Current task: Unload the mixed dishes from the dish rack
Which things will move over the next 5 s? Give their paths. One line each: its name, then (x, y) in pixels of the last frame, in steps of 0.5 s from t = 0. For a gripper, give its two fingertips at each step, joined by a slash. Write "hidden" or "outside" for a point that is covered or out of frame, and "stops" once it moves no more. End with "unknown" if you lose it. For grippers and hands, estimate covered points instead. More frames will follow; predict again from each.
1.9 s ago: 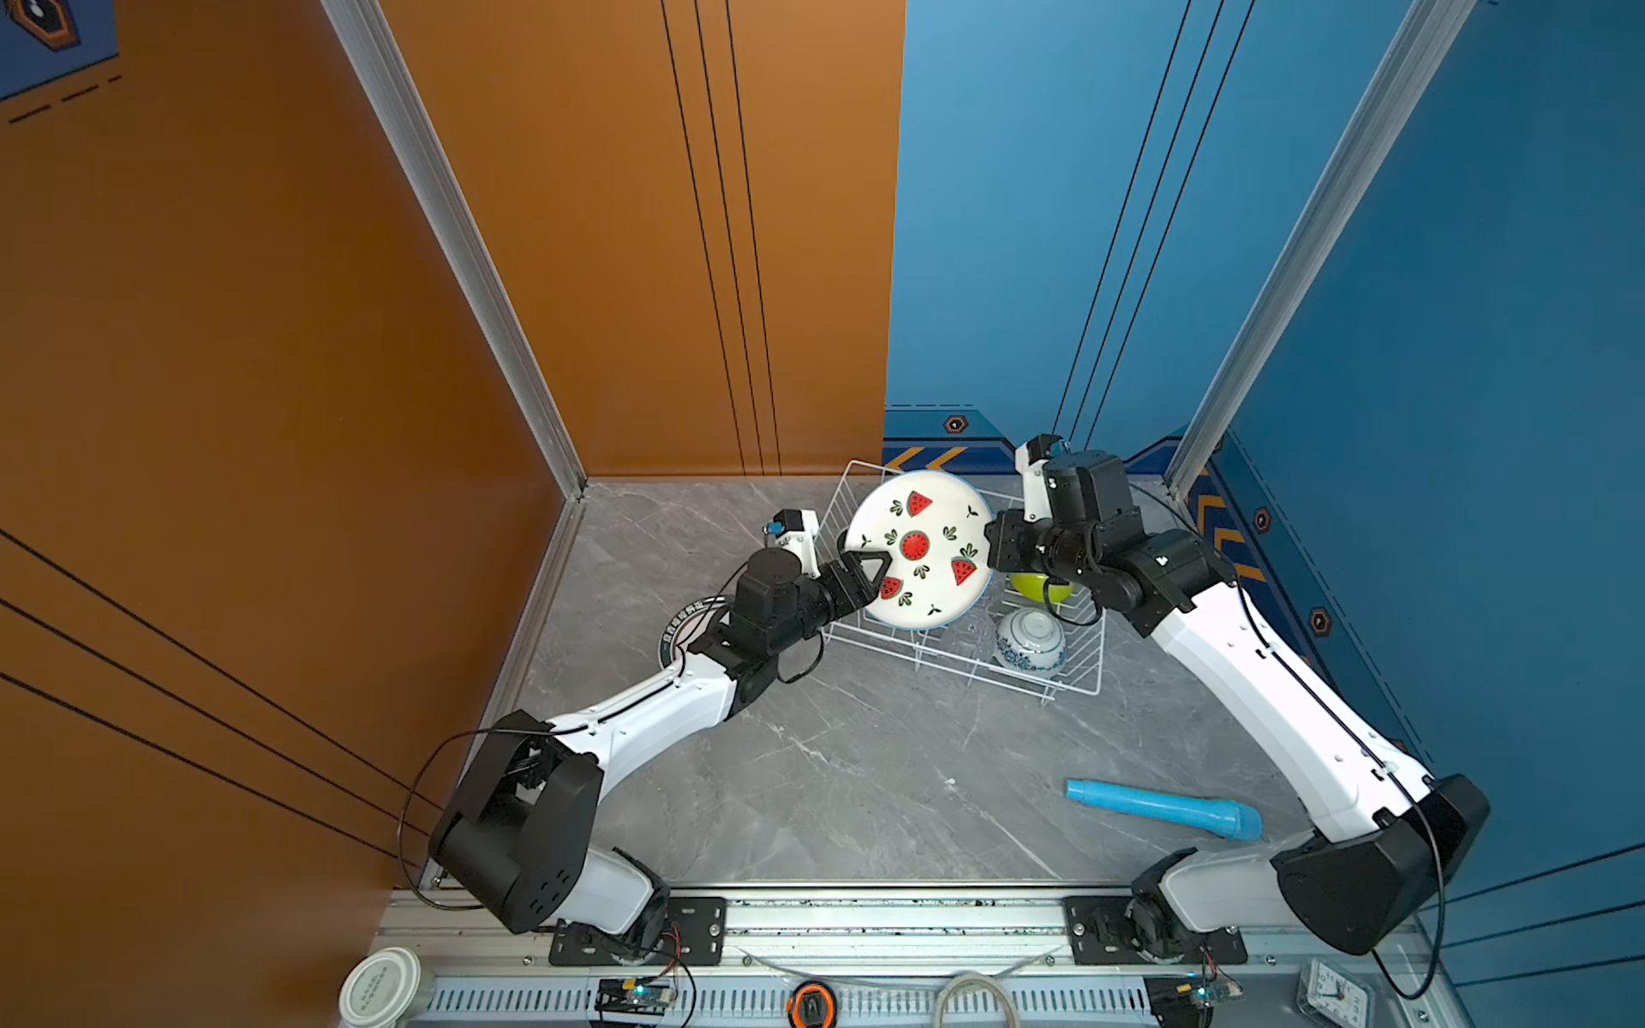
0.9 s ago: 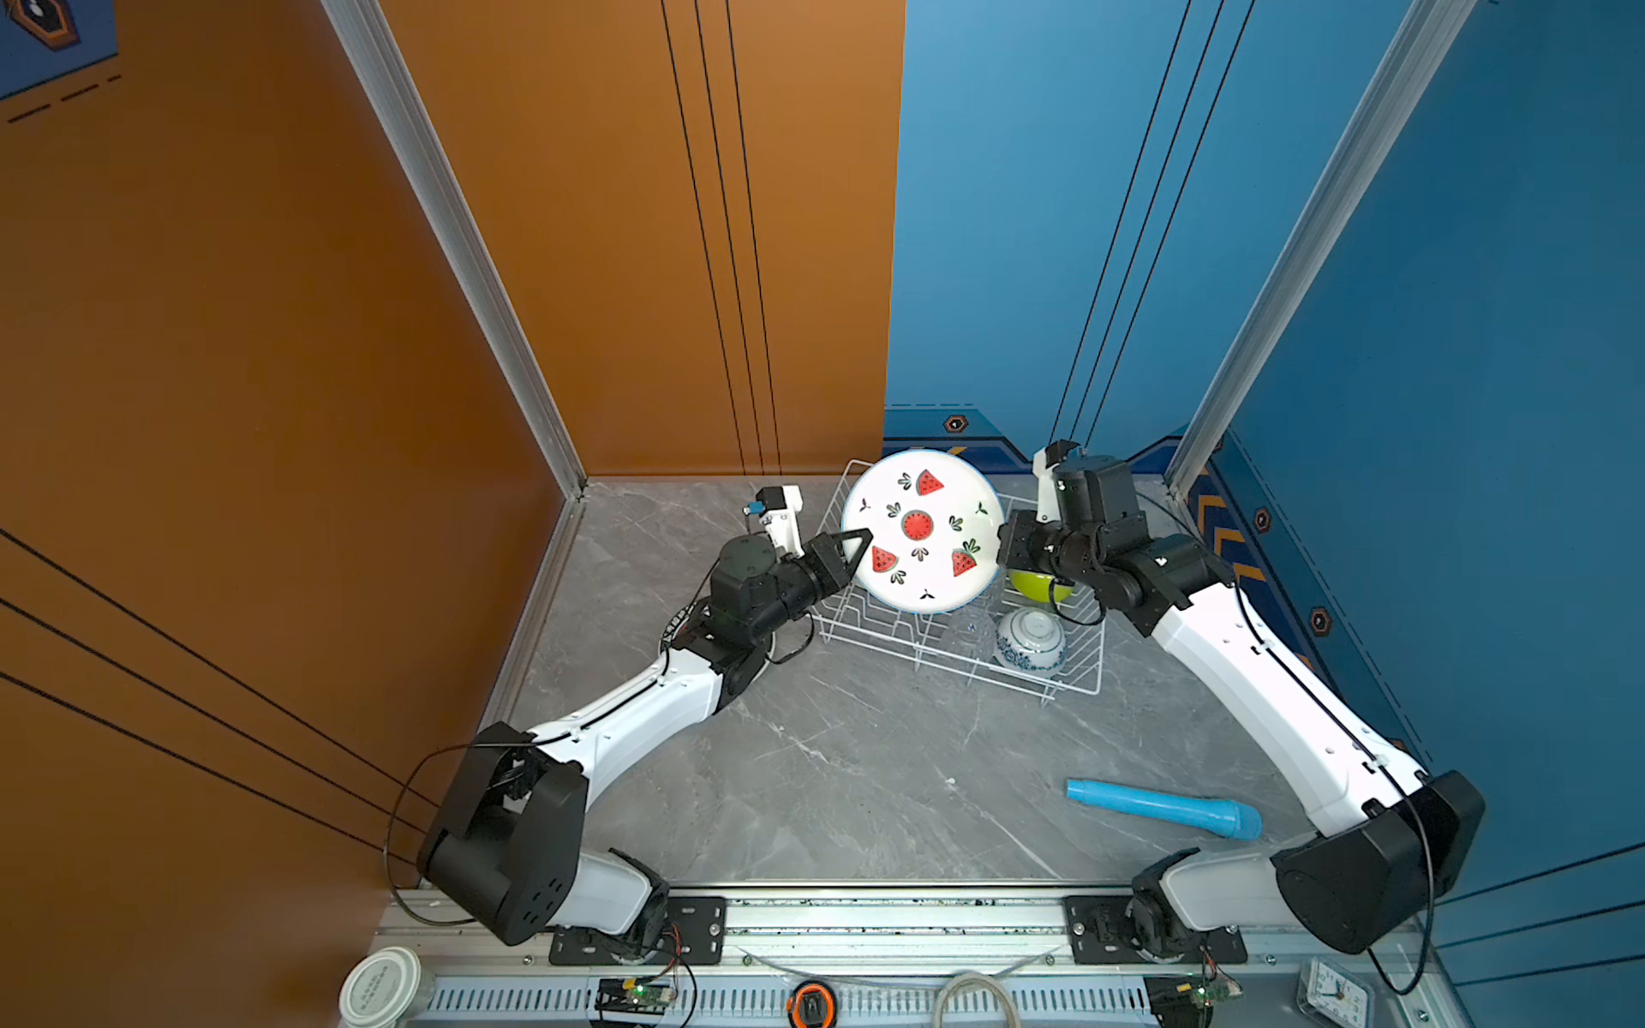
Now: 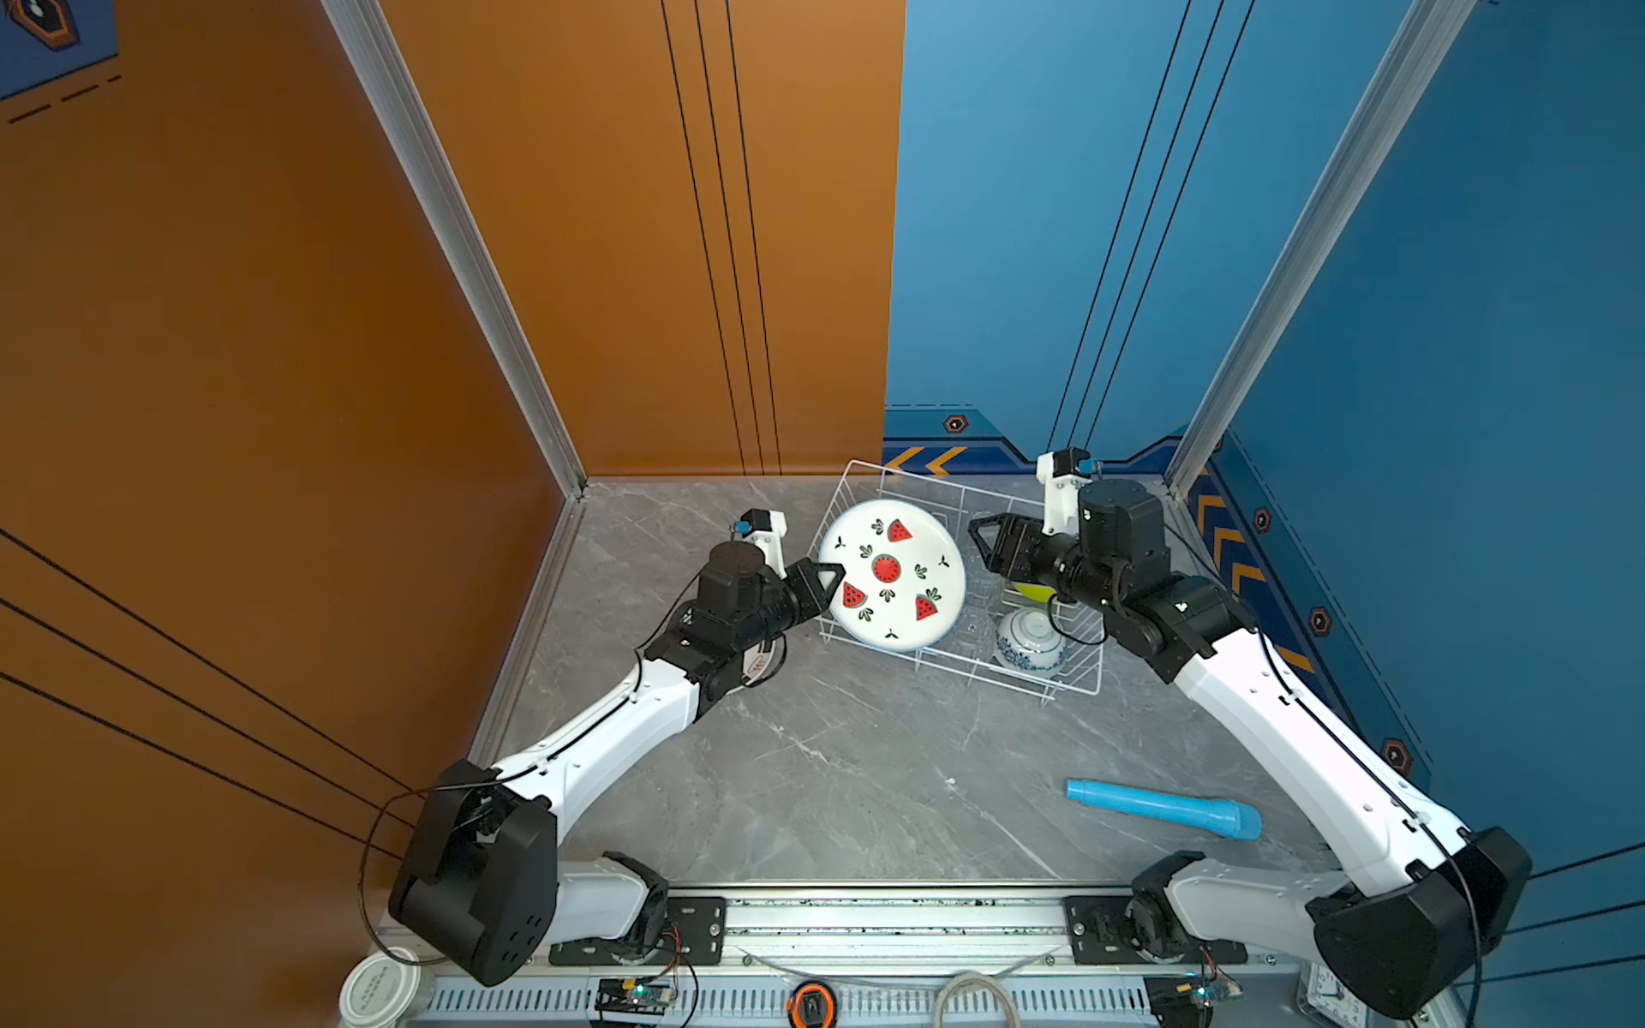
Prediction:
white plate with watermelon pattern: (892, 573) (776, 550) (681, 594) (694, 622) (704, 624) (715, 628) (726, 633) stops
robot's left gripper: (837, 570)/(841, 568) (725, 561)/(728, 558) (636, 616)/(639, 611) (649, 640)/(651, 636) (664, 639)/(667, 635) (672, 643)/(675, 638) (680, 646)/(683, 641) (667, 661)/(691, 625) (660, 666)/(689, 622) (695, 656)/(735, 620) (738, 646)/(789, 630)
robot's right gripper: (971, 526)/(1006, 533) (968, 555)/(1018, 564) (979, 558)/(1032, 565) (978, 566)/(1032, 573) (978, 567)/(1032, 574) (978, 567)/(1033, 574) (975, 571)/(1030, 578) (975, 572)/(1030, 579) (971, 575)/(1026, 581) (924, 585)/(970, 575) (908, 565)/(933, 555)

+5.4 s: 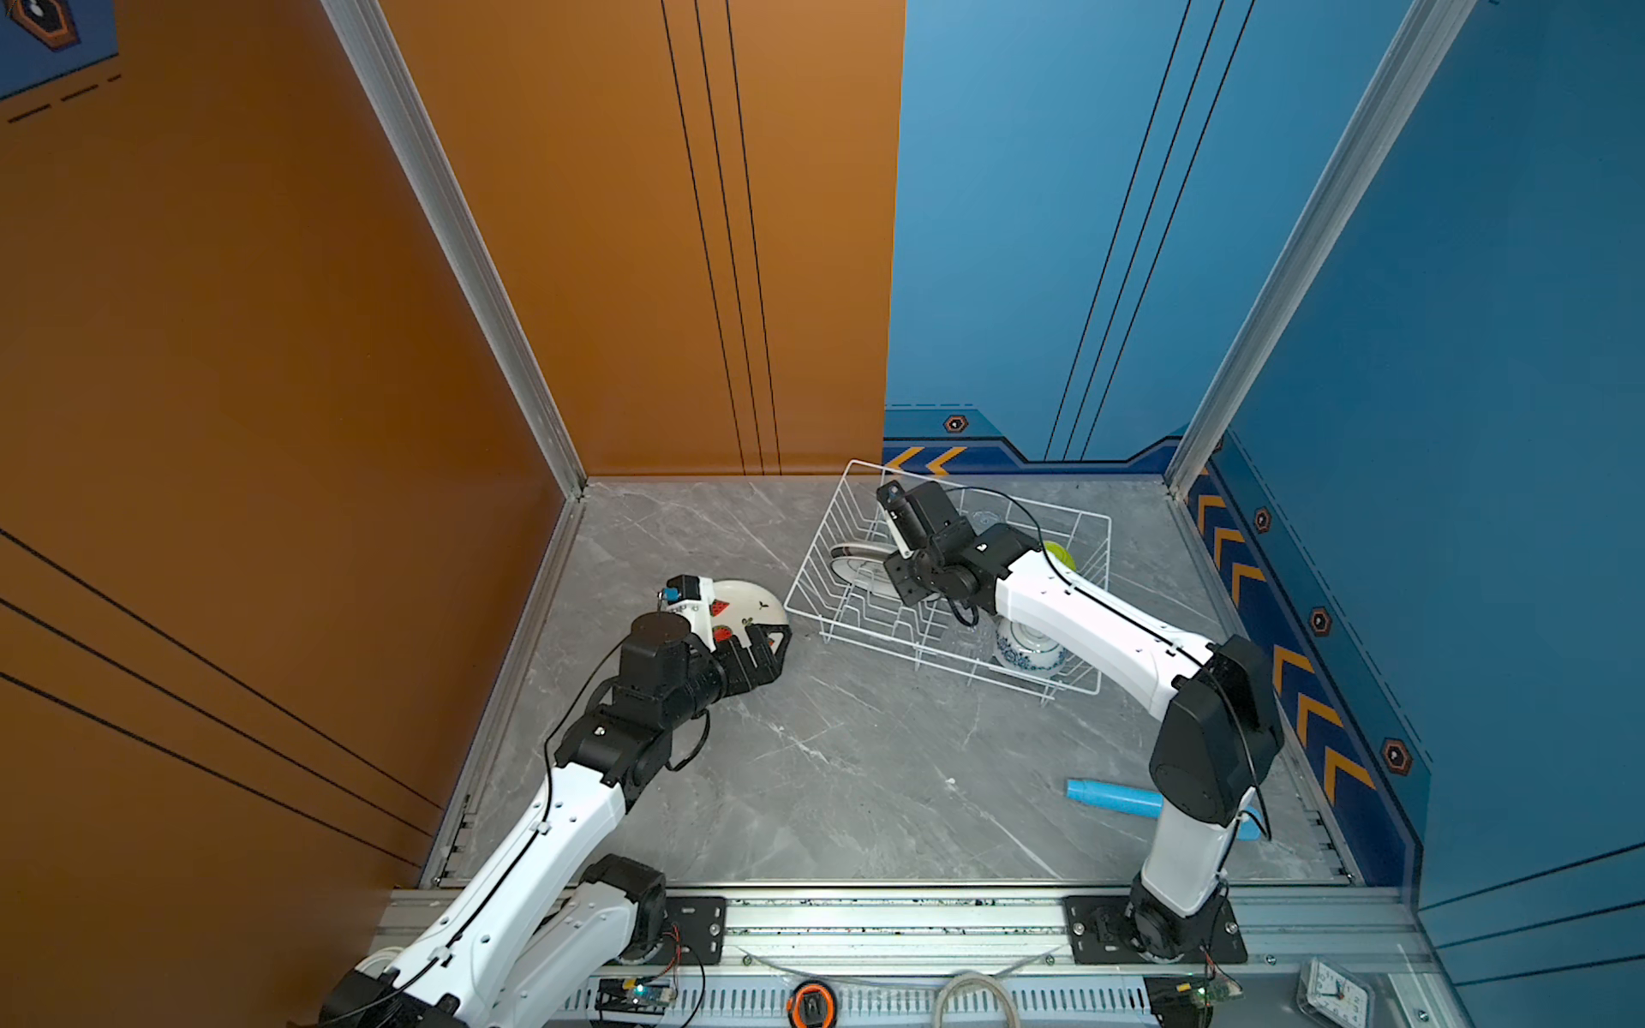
plate with green and red rim: (889, 565) (889, 565) (889, 565) (889, 565) (889, 565) (889, 565) (889, 565) (889, 561) (889, 556) (887, 543) (887, 526)
robot's right gripper: (899, 569)/(924, 555) (896, 567)/(917, 553) (907, 558)/(927, 547) (918, 545)/(943, 534) (913, 567)/(941, 555) (912, 566)/(940, 553) (916, 569)/(936, 558) (914, 560)/(927, 552) (920, 554)/(929, 547) (924, 543)/(931, 538) (931, 525)/(936, 522)

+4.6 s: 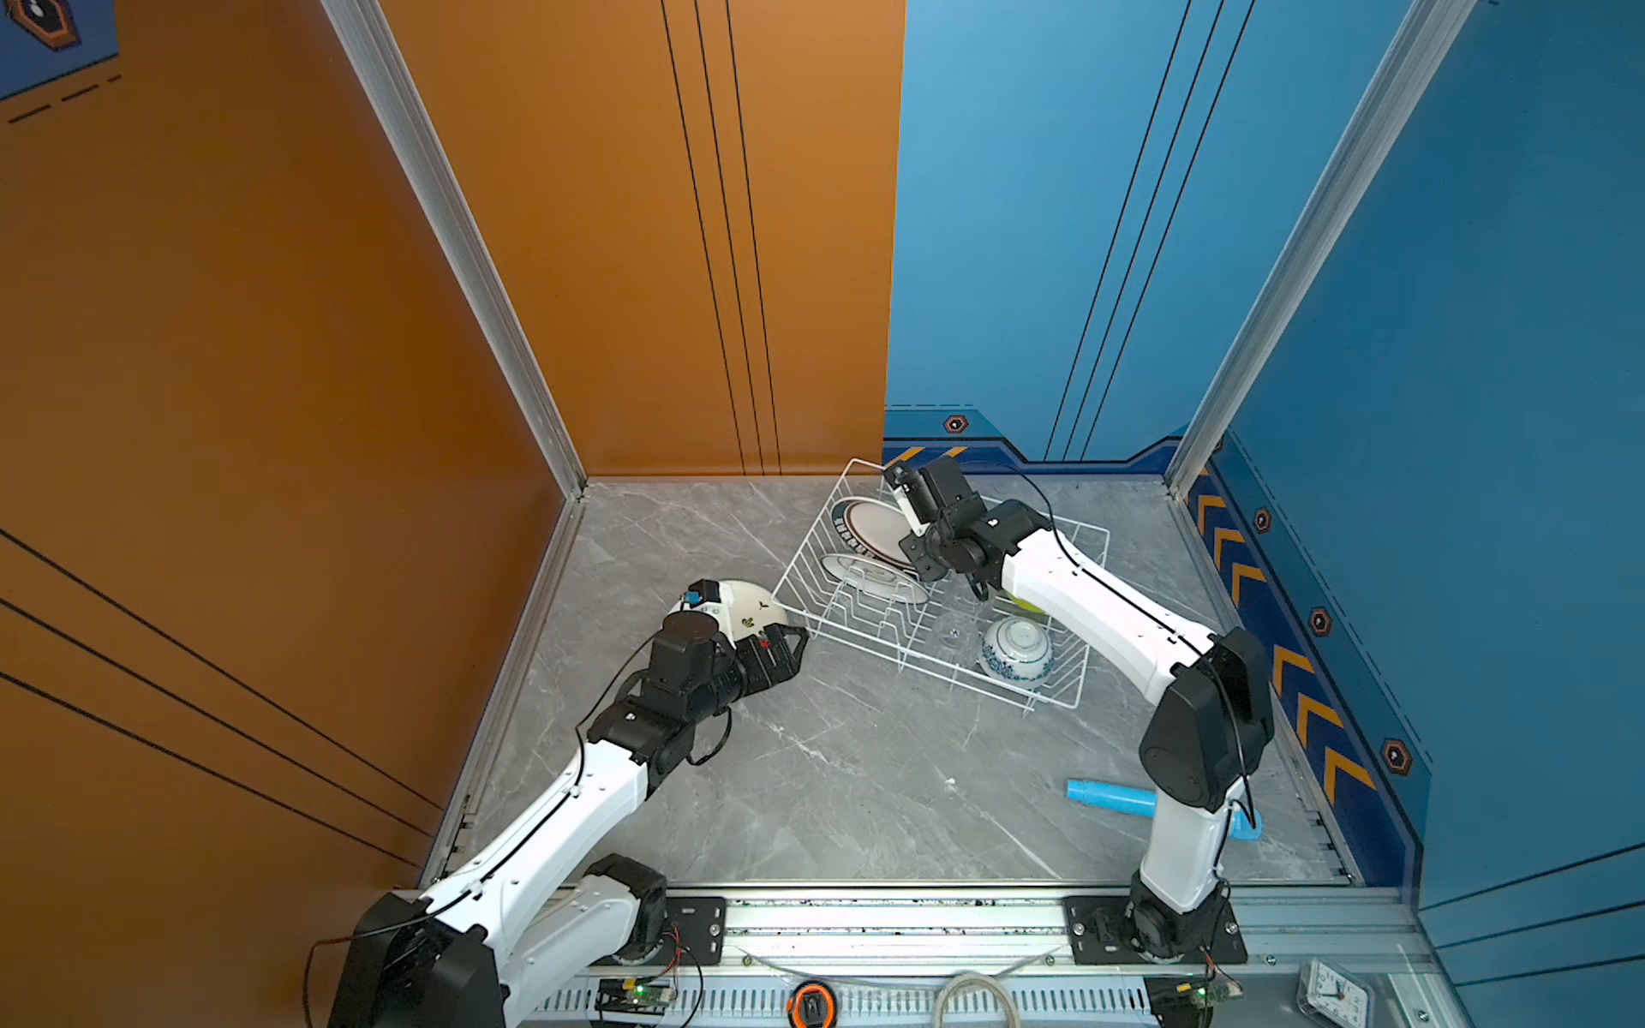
plate with green and red rim: (887, 537) (887, 523) (893, 507) (912, 499) (884, 527) (879, 529) (874, 532) (869, 535) (874, 533) stops
robot's left gripper: (758, 653)/(806, 634) (761, 654)/(809, 635) (770, 643)/(818, 624) (798, 616)/(845, 599) (819, 599)/(865, 584) (812, 580)/(857, 565) (823, 576)/(852, 568) (826, 579)/(839, 575) (823, 569)/(831, 566) stops
robot's right gripper: (926, 538)/(933, 534) (932, 522)/(936, 519) (945, 513)/(949, 511) (968, 515)/(973, 514) (946, 550)/(950, 549) (932, 563)/(937, 562) (922, 566)/(926, 566) (931, 561)/(935, 562) (933, 554)/(937, 554) (931, 561)/(939, 562) (926, 567)/(948, 570)

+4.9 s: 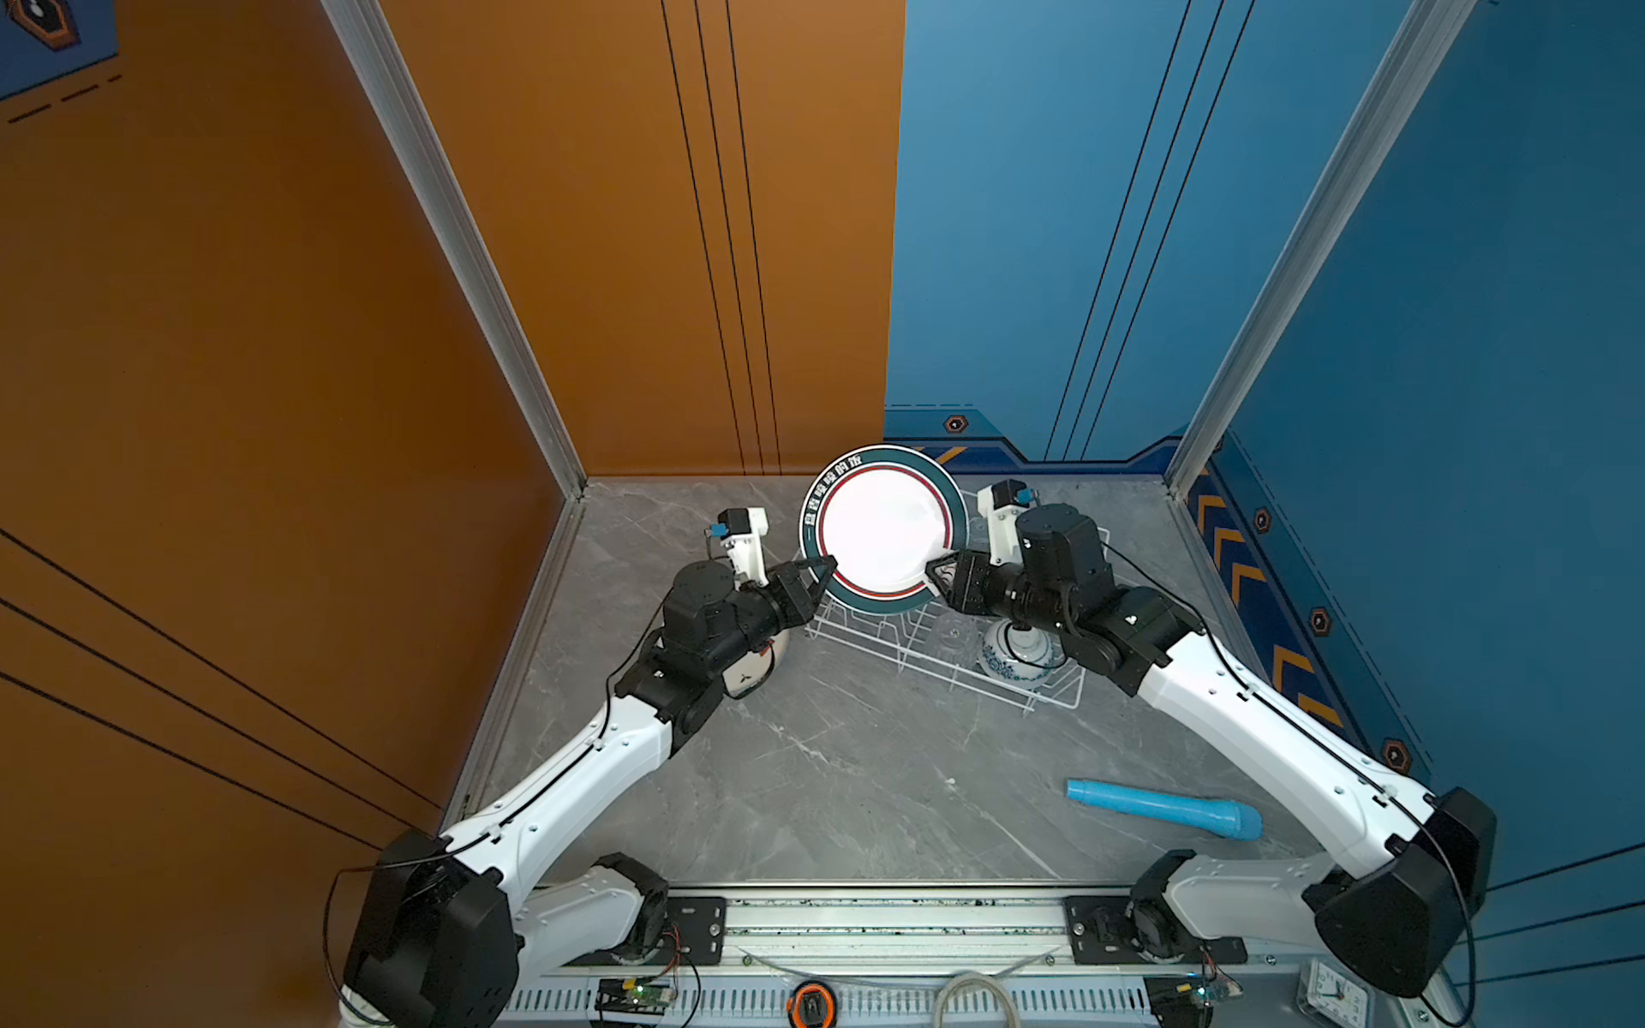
plate with green and red rim: (884, 529) (880, 534) (809, 542) (725, 547) (688, 602) (698, 623) (713, 628) (720, 632) stops
robot's left gripper: (831, 563)/(834, 562) (830, 564)/(832, 563) (791, 572)/(794, 570) (689, 590)/(691, 587) (654, 648)/(656, 645) (665, 666)/(667, 663) (683, 663)/(685, 659) (685, 674)/(697, 652) (673, 684)/(704, 635) (676, 678)/(711, 633) (685, 652)/(726, 617)
robot's right gripper: (926, 567)/(947, 570) (917, 564)/(953, 569) (919, 560)/(965, 565) (945, 578)/(1000, 584) (970, 582)/(1024, 589) (976, 583)/(1030, 592) (958, 584)/(1009, 596) (945, 592)/(997, 601) (939, 592)/(992, 599) (885, 596)/(939, 581) (877, 591)/(910, 576)

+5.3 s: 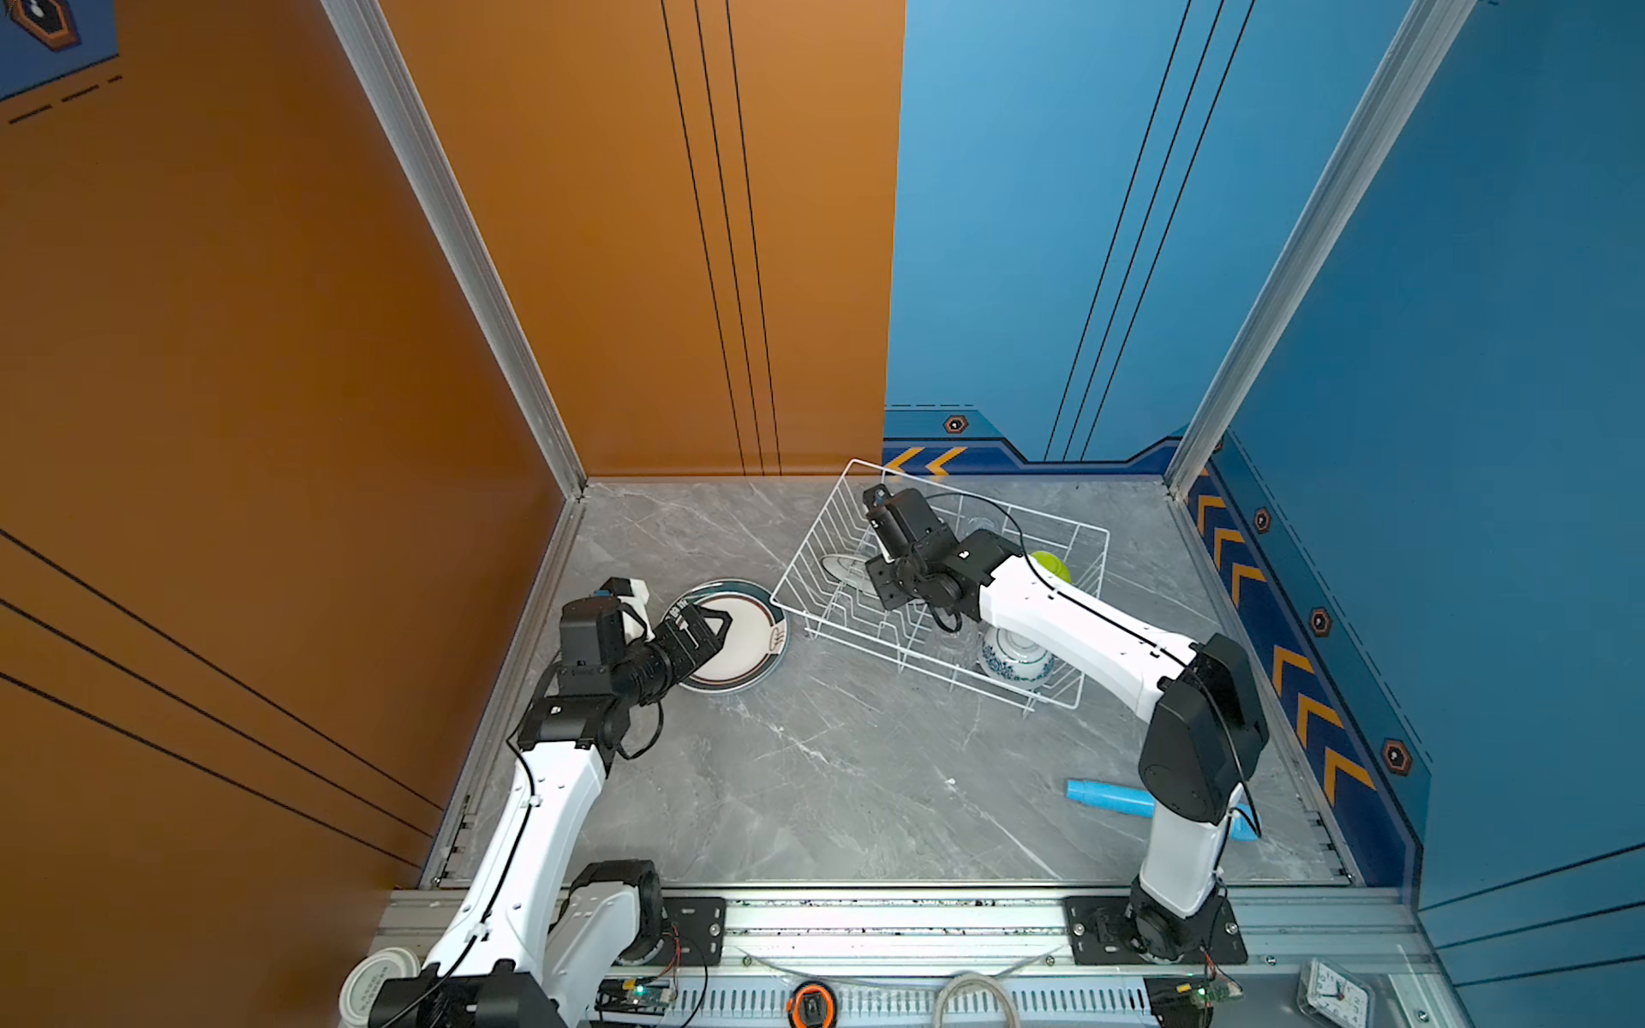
white plate with thin black outline: (876, 578) (874, 576) (871, 571) (869, 550) (866, 529) (878, 527) (898, 538) (918, 550) (904, 557) (890, 565) (866, 565)
robot's left gripper: (687, 653)/(728, 618) (689, 653)/(731, 619) (690, 654)/(732, 620) (691, 660)/(732, 625) (693, 660)/(733, 625) (714, 651)/(756, 620) (751, 623)/(793, 600) (777, 609)/(819, 590) (812, 593)/(852, 581) (844, 577)/(871, 571) (849, 557)/(851, 557)
robot's right gripper: (879, 574)/(909, 559) (872, 568)/(890, 557) (890, 563)/(898, 557) (899, 557)/(904, 553) (903, 529)/(906, 527) (923, 533)/(927, 532) (957, 562)/(961, 562) (966, 574)/(970, 574) (964, 575)/(968, 575) (944, 584)/(947, 584) (946, 573)/(949, 573)

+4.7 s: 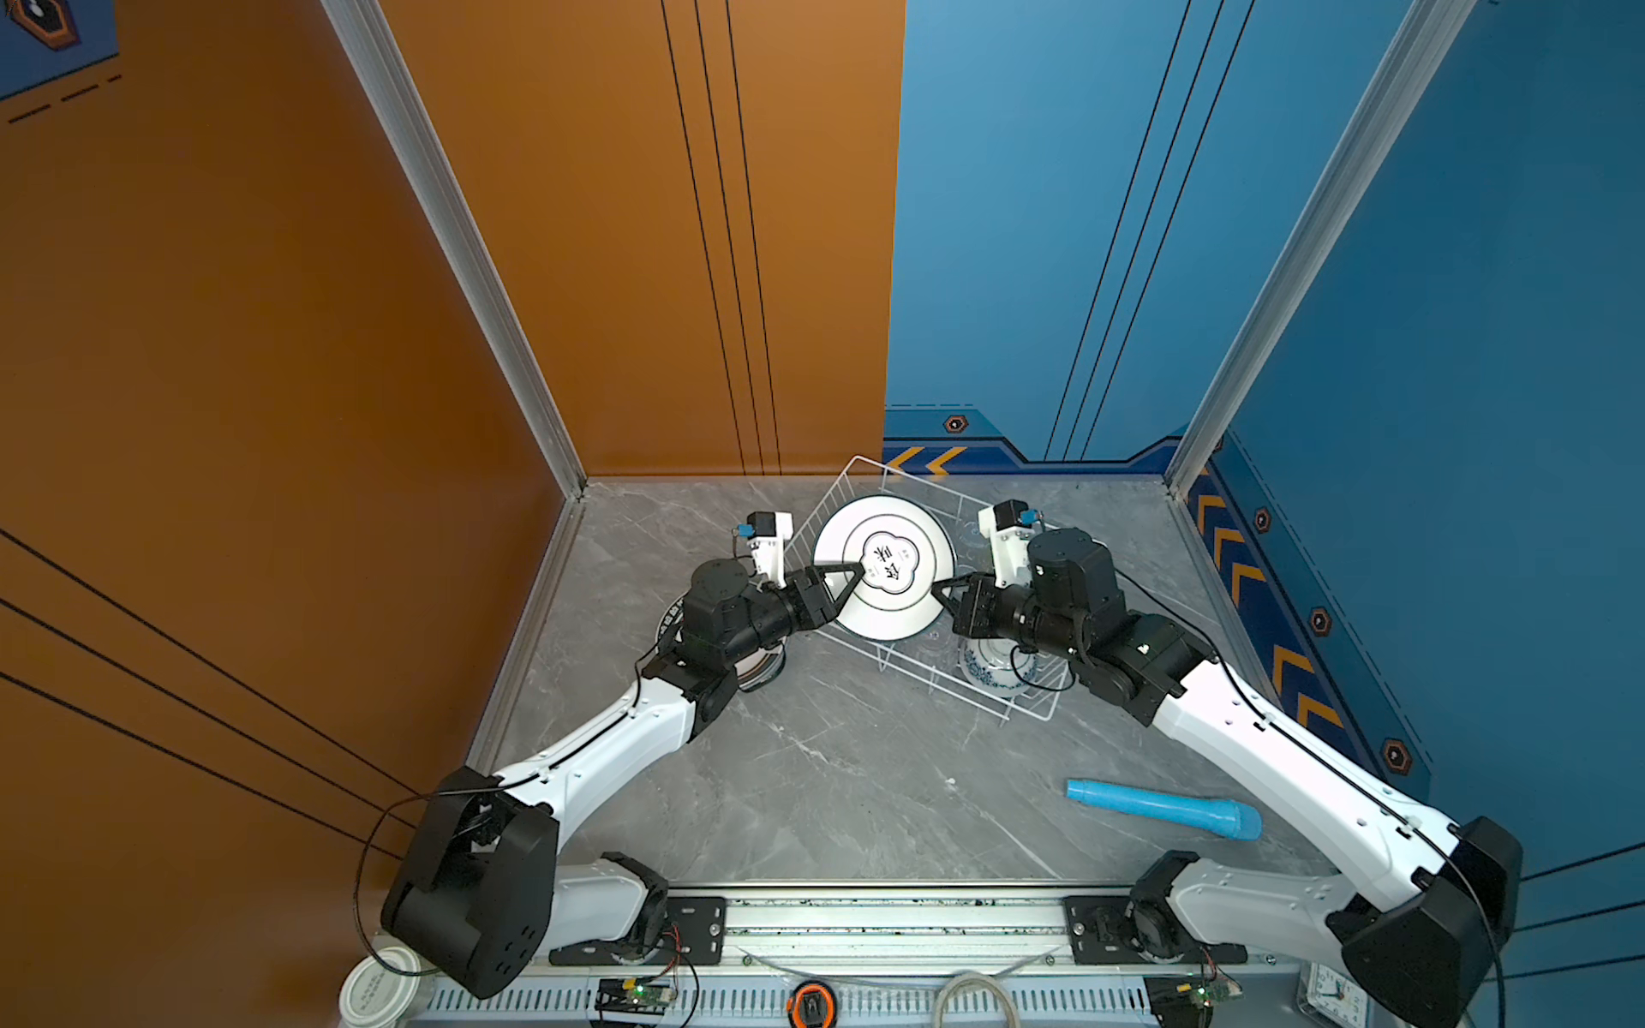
white plate with thin black outline: (884, 568) (854, 563) (825, 558) (698, 596) (696, 635) (713, 637) (727, 637) stops
robot's left gripper: (847, 574)/(864, 570) (849, 556)/(850, 556) (791, 567)/(793, 566) (659, 618)/(661, 616) (663, 655)/(665, 652) (691, 647)/(693, 644) (692, 673)/(733, 631) (693, 683)/(742, 647) (693, 677)/(745, 643) (689, 652)/(741, 620) (704, 626)/(755, 598)
robot's right gripper: (934, 589)/(937, 589) (944, 570)/(950, 572) (922, 572)/(960, 577) (935, 586)/(991, 589) (938, 596)/(996, 598) (935, 602)/(994, 604) (930, 620)/(989, 619) (927, 636)/(992, 626) (919, 646)/(981, 635) (913, 625)/(974, 621) (899, 635)/(958, 634)

